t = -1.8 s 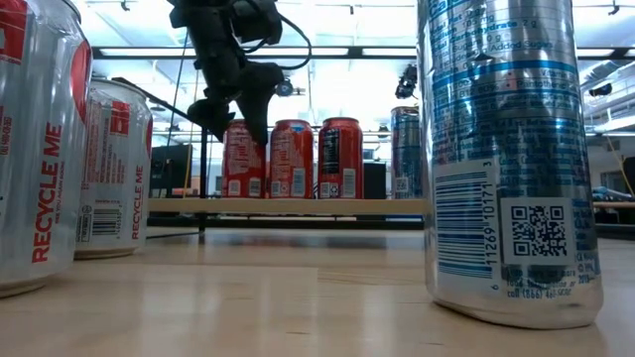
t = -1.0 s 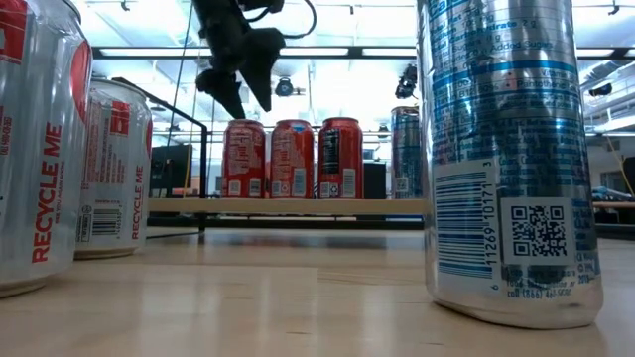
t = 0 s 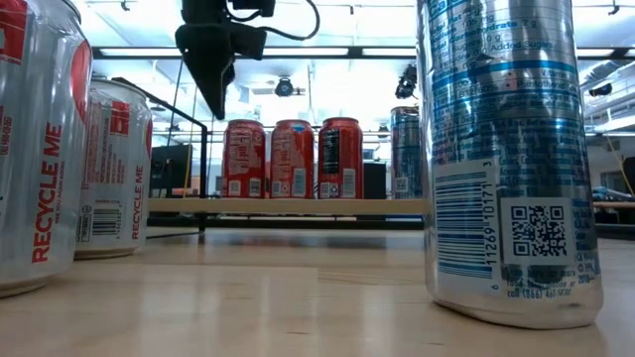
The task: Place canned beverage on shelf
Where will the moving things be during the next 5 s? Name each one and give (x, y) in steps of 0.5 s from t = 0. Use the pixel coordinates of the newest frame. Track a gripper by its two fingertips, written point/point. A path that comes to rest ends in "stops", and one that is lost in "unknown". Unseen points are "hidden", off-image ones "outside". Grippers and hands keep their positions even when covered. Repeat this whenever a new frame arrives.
red soda can with white text: (244, 160) (244, 160) (244, 160) (246, 160) (253, 160) (257, 160) (261, 160) (265, 160) (268, 159) stops
orange-red soda can: (292, 159) (292, 159) (292, 159) (292, 159) (296, 159) (300, 159) (304, 159) (308, 159) (311, 158) (315, 158) (316, 158)
red soda can with black label: (340, 158) (340, 158) (340, 158) (340, 158) (341, 158) (345, 158) (349, 158) (353, 158) (356, 158) (360, 158) (362, 158)
robot's left gripper: (228, 120)/(225, 116) (238, 119)/(231, 117) (233, 126)/(229, 124) (232, 144)/(226, 144) (241, 144)/(236, 143) (248, 143)/(242, 143) (251, 143)/(245, 142) (252, 142)/(246, 142) (256, 142)/(250, 141) stops

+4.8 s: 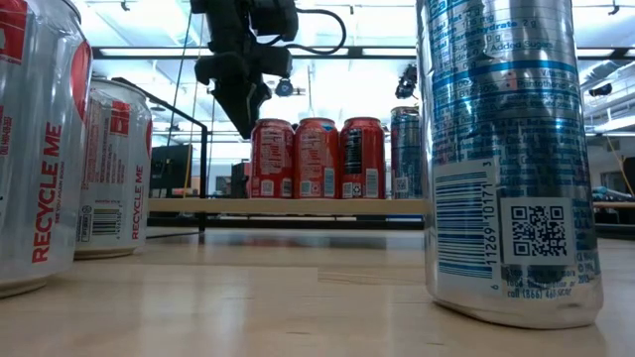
robot's left gripper: (259, 140)/(253, 139) (241, 142)/(234, 141) (220, 132)/(214, 123) (199, 113)/(197, 96) (214, 97)/(213, 54) (186, 80)/(160, 48) (166, 84)/(139, 53) (189, 106)/(169, 89) (206, 111)/(189, 95) (189, 113)/(166, 97) (165, 125)/(128, 108)

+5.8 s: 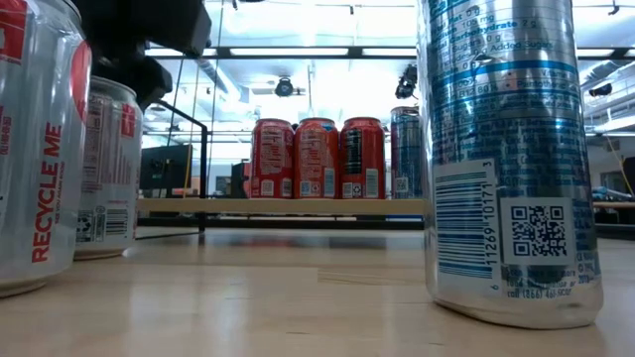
silver Diet Coke can: (95, 168) (124, 143) (180, 112) (207, 124) (216, 135) (218, 139) (220, 159) (223, 161) stops
robot's left gripper: (137, 167)/(87, 169) (152, 162)/(113, 164) (208, 108)/(178, 98) (233, 130)/(213, 127) (235, 137)/(220, 134) (237, 137)/(223, 135) (236, 159)/(223, 159) (237, 160)/(227, 160) (239, 160)/(229, 160) (237, 143)/(227, 142) (239, 122)/(233, 121)

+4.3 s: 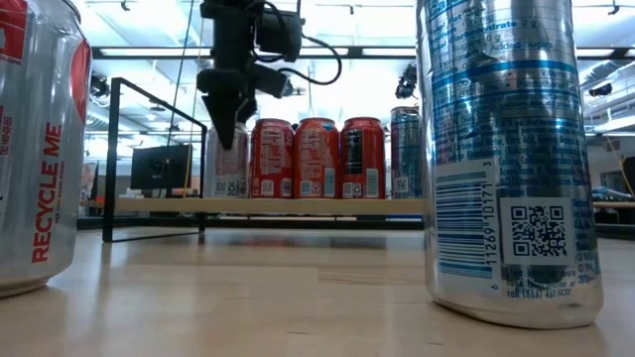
robot's left gripper: (241, 150)/(233, 149) (234, 129)/(221, 128) (230, 127)/(239, 126) (228, 128)/(240, 126) (234, 129)/(242, 126) (238, 131)/(249, 126) (235, 131)/(250, 126) (235, 132)/(249, 126) (235, 132)/(250, 126) (231, 137)/(253, 133) (230, 142)/(249, 137)

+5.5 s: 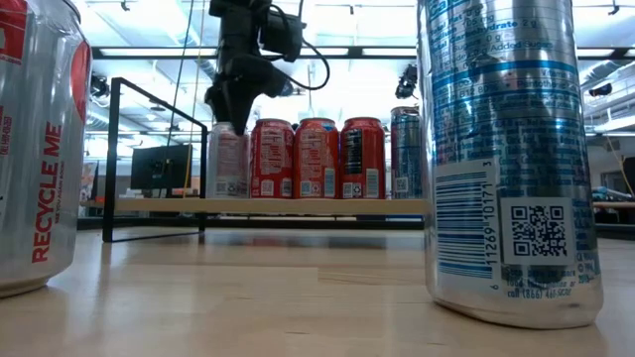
robot's left gripper: (233, 141)/(244, 136) (242, 139)/(237, 132) (233, 138)/(223, 131) (237, 138)/(230, 133) (237, 138)/(232, 134) (241, 139)/(239, 133) (239, 139)/(234, 133) (241, 130)/(237, 125) (260, 95)/(269, 83) (294, 47)/(304, 28) (254, 65)/(264, 32)

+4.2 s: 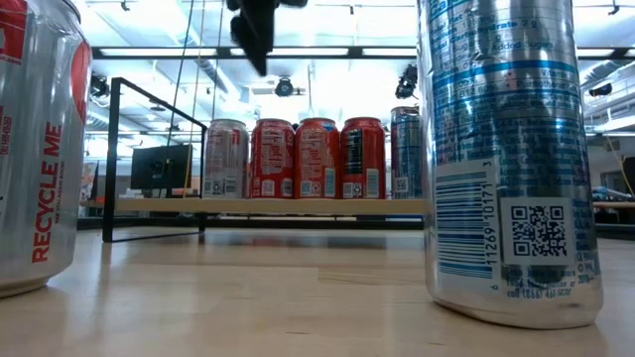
robot's left gripper: (268, 82)/(273, 62) (277, 48)/(286, 22) (256, 81)/(268, 51) (258, 84)/(273, 48) (220, 74)/(226, 1) (240, 112)/(249, 74) (260, 129)/(278, 99) (255, 107)/(264, 63) (329, 57)/outside outside (308, 31)/(296, 7)
robot's right gripper: outside outside outside outside outside outside outside outside outside/(403, 5) outside outside

